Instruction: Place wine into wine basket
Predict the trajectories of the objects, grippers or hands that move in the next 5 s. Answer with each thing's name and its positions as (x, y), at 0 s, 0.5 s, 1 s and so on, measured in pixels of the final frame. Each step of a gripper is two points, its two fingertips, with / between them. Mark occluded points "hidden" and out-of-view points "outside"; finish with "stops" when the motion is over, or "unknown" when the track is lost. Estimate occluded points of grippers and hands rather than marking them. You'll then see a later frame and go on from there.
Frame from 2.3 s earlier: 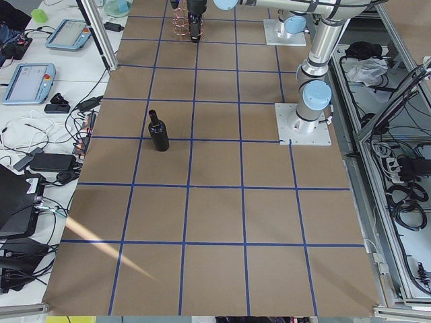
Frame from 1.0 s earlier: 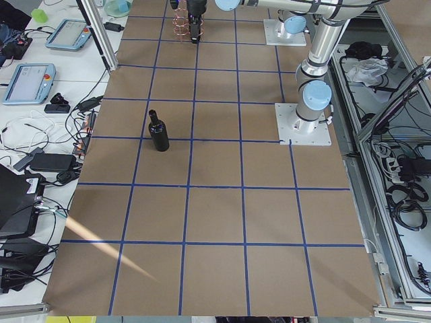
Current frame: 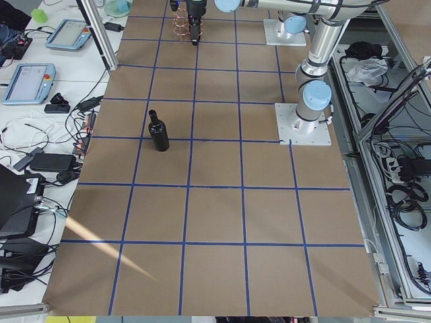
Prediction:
dark wine bottle: (158, 133) (158, 133) (158, 133) (158, 133) (158, 133) (158, 133) (158, 133) (158, 133) (158, 133) (168, 112) (179, 86)
robot's left gripper: (195, 45)/(197, 31) (192, 51)/(193, 36) (181, 67)/(183, 51) (167, 93)/(170, 76) (155, 116)/(160, 99) (150, 125)/(155, 108) (150, 127)/(154, 112) (151, 126)/(155, 115) (153, 124)/(155, 118) (153, 110)/(155, 104) (167, 74)/(169, 69)

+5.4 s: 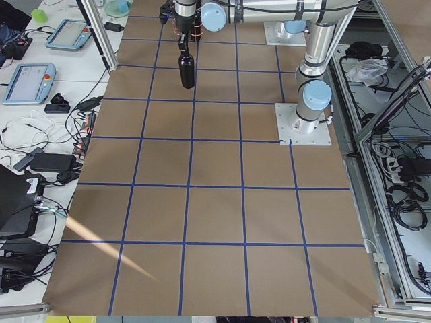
dark wine bottle: (187, 69) (200, 63) (212, 59) (216, 59) (221, 59) stops
robot's left gripper: (183, 55)/(184, 50) (201, 47)/(202, 42) (209, 46)/(210, 42) (212, 47)/(213, 43) (212, 49)/(214, 42) (206, 45)/(209, 33) (189, 52)/(191, 39) (177, 72)/(179, 58) (175, 81)/(176, 66) (175, 86)/(176, 72) (176, 87)/(177, 73)
robot's right gripper: outside outside outside outside outside outside outside outside (217, 23)/(222, 14) (214, 41)/(220, 31) (216, 46)/(221, 35)

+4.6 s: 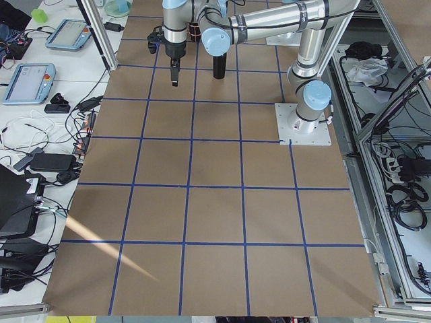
robot's right gripper: (214, 43)/(219, 33) (217, 47)/(222, 36) (218, 48)/(222, 36) (219, 48)/(221, 38) (220, 48)/(221, 41) (220, 48)/(221, 43) (220, 45)/(221, 41) (214, 20)/(215, 17) outside outside outside

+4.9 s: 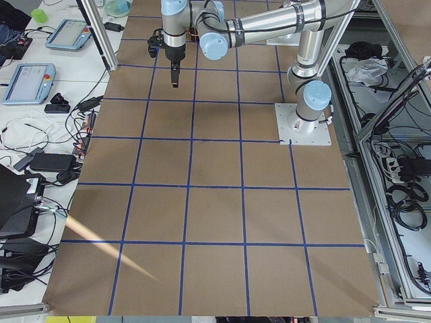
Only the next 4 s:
robot's left gripper: (176, 87)/(177, 73) (176, 87)/(177, 73) (176, 88)/(177, 73) (176, 88)/(177, 73) (176, 88)/(177, 73) (176, 88)/(177, 74) (176, 87)/(177, 73) (179, 78)/(180, 64) (184, 71)/(184, 57)

